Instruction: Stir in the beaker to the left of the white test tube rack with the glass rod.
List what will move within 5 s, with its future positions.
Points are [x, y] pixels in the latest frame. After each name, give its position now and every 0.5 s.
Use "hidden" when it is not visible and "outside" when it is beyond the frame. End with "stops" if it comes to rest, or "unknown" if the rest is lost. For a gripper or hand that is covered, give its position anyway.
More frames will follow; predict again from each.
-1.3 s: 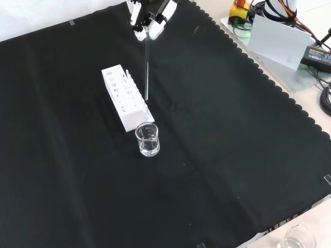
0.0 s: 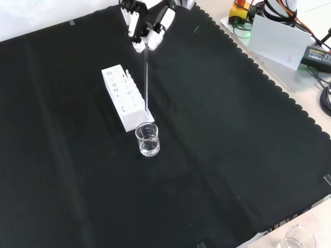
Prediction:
glass rod: [146, 74] [146, 85] [144, 95] [141, 101] [144, 104] [149, 110] [148, 113] [143, 114] [141, 112] [145, 113] [146, 118]
robot's hand: [146, 48] [148, 57] [143, 75] [137, 79] [141, 86] [146, 96] [147, 101] [139, 104] [136, 101] [147, 99] [143, 108]

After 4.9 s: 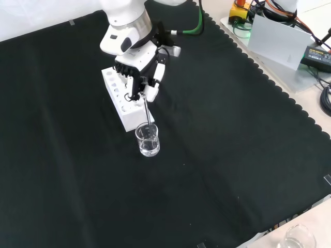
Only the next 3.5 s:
glass rod: [148, 116] [138, 117] [139, 114] [147, 114] [146, 118] [142, 117] [139, 111] [147, 110]
robot's hand: [146, 106] [132, 109] [132, 105] [145, 102] [145, 109] [132, 110] [134, 100] [143, 97]

